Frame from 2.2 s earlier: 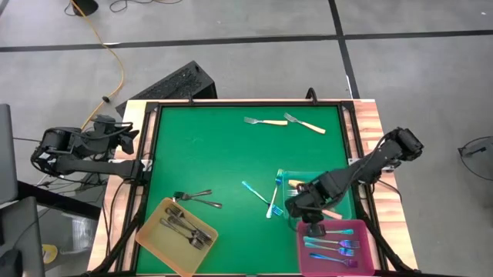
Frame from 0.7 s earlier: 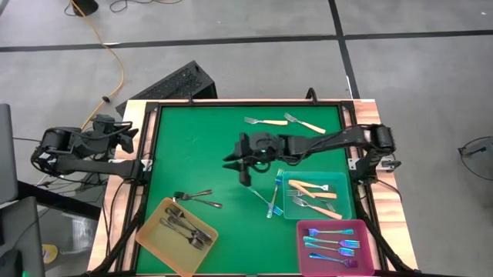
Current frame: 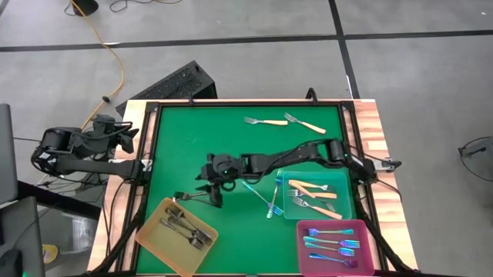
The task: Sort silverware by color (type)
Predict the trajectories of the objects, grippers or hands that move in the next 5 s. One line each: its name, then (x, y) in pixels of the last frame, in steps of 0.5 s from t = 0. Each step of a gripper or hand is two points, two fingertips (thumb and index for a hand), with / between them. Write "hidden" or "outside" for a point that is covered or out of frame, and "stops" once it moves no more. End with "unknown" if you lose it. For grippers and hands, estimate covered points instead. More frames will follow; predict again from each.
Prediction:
robot's right gripper: (195, 189)/(195, 180) (196, 209)/(195, 199) (204, 211)/(204, 202) (203, 206)/(203, 197) (204, 208)/(203, 199) (200, 206)/(199, 196) (200, 206)/(199, 197) (201, 203)/(201, 194) (204, 203)/(204, 196) (205, 197)/(206, 196) (200, 187)/(200, 186)

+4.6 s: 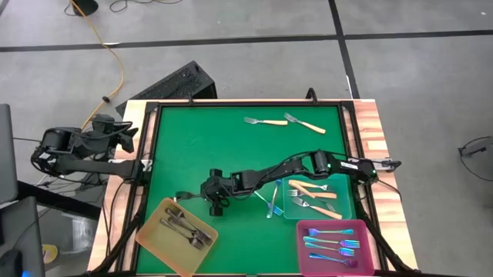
dark metal fork: (200, 197) (201, 196) (202, 194) (203, 193) (204, 190) (205, 187) (205, 184) (206, 183) (206, 181) (206, 181) (209, 177)
hand (passer-by) on the right: outside outside outside outside outside outside outside outside (425, 133)/(426, 142) (393, 71)/(398, 79) (458, 26)/(462, 34)
robot's right gripper: (206, 196)/(206, 196) (199, 184)/(199, 184) (199, 194)/(199, 188) (201, 193)/(201, 184) (204, 194)/(205, 186) (208, 184)/(208, 181) (207, 180)/(207, 180) (203, 179)/(203, 179) (201, 183)/(203, 175) (207, 182)/(209, 176) (211, 178)/(212, 178)

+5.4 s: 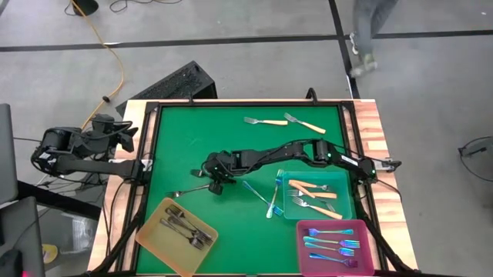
dark metal fork: (213, 176) (206, 175) (199, 186) (184, 183) (165, 204) (173, 218) (179, 220) (184, 222) stops
robot's right gripper: (210, 176)/(210, 176) (204, 176)/(204, 175) (199, 191)/(199, 190) (181, 182)/(181, 181) (168, 204)/(168, 204) (171, 220)/(171, 220) (180, 230)/(180, 230) (184, 224)/(184, 224) (183, 222)/(184, 222) stops

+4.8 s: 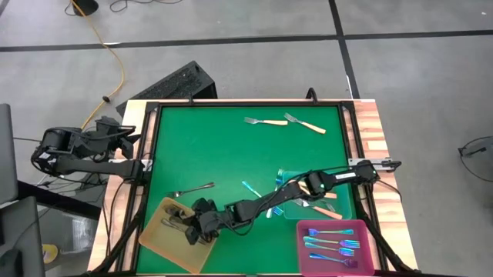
robot's left gripper: (135, 131)/(140, 135) (135, 132)/(140, 136) (135, 132)/(140, 136) (135, 132)/(140, 135) (135, 131)/(140, 135) (134, 130)/(140, 134) (134, 131)/(140, 134) (131, 125)/(137, 127) (127, 120)/(134, 122) stops
robot's right gripper: (182, 221)/(183, 220) (182, 222)/(183, 220) (181, 223)/(184, 219) (167, 215)/(169, 212) (177, 187)/(179, 182) (224, 141)/(227, 137) (280, 106)/(283, 101) (288, 85)/(290, 81) (281, 97)/(283, 94) (284, 115)/(284, 113) (274, 114)/(275, 112)

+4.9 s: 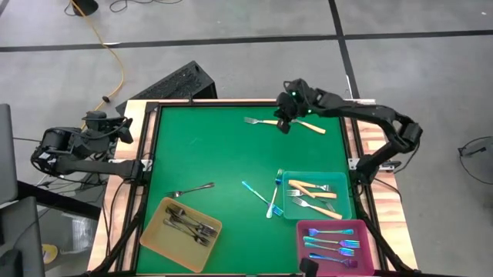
wooden-handled fork: (266, 122) (266, 122) (266, 122) (266, 122) (266, 122) (266, 122) (265, 119) (263, 117) (260, 109) (266, 102) (285, 102)
hand (operator) on the left: outside (300, 274)/(305, 265) (291, 271)/(289, 254) (287, 272)/(286, 255) (290, 271)/(290, 255) (291, 272)/(290, 258) (289, 273)/(287, 259) (288, 274)/(285, 260) (285, 272)/(281, 258) (293, 274)/(289, 262) outside
robot's right gripper: (274, 115)/(275, 113) (271, 122)/(273, 113) (262, 120)/(264, 110) (259, 124)/(262, 114) (263, 125)/(266, 116) (265, 126)/(267, 118) (265, 123)/(266, 121) (265, 123)/(265, 122) (257, 112)/(258, 110) (259, 103)/(260, 101) (279, 101)/(279, 99)

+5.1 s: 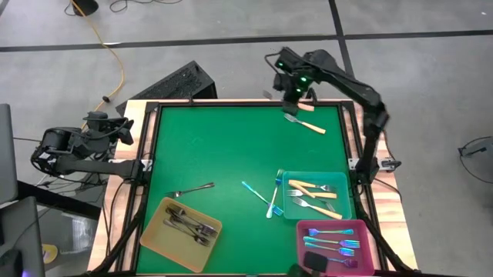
wooden-handled fork: (289, 102) (308, 121) (319, 138) (319, 154) (319, 172) (320, 193) (316, 210) (313, 216) stops
robot's right gripper: (285, 103)/(285, 101) (309, 125)/(310, 123) (313, 137)/(314, 135) (313, 152)/(314, 150) (314, 172)/(314, 170) (315, 191)/(316, 189) (315, 200)/(316, 198) (314, 201)/(315, 199) (309, 202)/(309, 200) (309, 203)/(309, 201) (306, 196)/(306, 193)

